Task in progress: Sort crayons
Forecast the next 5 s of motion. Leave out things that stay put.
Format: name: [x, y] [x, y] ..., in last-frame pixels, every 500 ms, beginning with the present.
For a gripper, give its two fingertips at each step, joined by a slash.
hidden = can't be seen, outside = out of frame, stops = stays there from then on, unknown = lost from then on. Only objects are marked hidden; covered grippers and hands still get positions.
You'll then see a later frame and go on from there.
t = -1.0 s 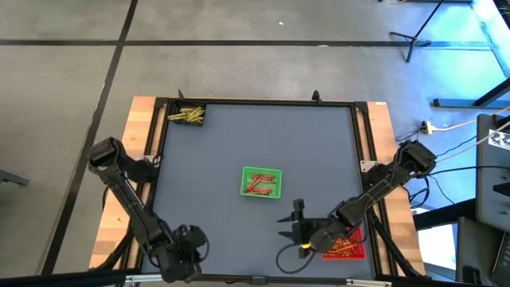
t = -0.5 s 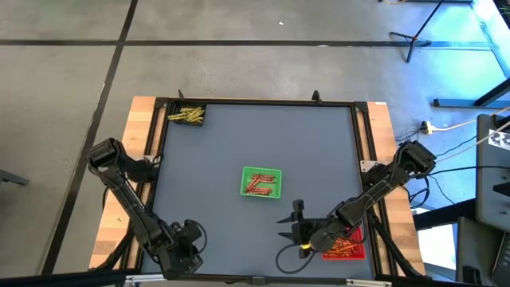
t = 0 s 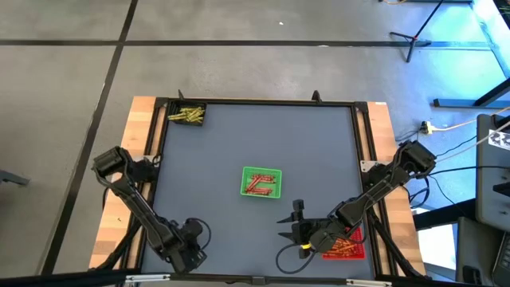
robot's left gripper: [191, 242]/[196, 247] [194, 242]/[196, 245] [198, 236]/[198, 236] [206, 184]/[206, 184] [198, 131]/[198, 132] [192, 110]/[192, 111] [186, 107]/[187, 109] [196, 105]/[198, 109] [221, 111]/[222, 116] [228, 125]/[228, 130] [220, 129]/[220, 134]
robot's right gripper: [278, 233]/[277, 223] [278, 233]/[277, 223] [279, 236]/[278, 226] [277, 231]/[275, 221] [272, 210]/[271, 200] [275, 200]/[275, 191] [276, 196]/[275, 187] [276, 196]/[275, 187] [289, 179]/[289, 173] [300, 158]/[300, 158] [311, 152]/[311, 152]

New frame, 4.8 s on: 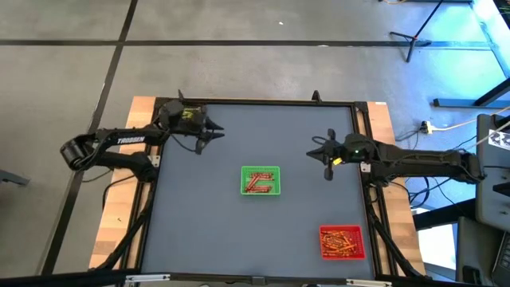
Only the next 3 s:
robot's left gripper: [226, 130]/[225, 135] [212, 129]/[213, 133] [212, 143]/[213, 147] [205, 144]/[206, 148] stops
robot's right gripper: [306, 154]/[306, 154] [318, 149]/[318, 149] [322, 146]/[322, 146] [326, 145]/[326, 145] [321, 147]/[321, 147] stops

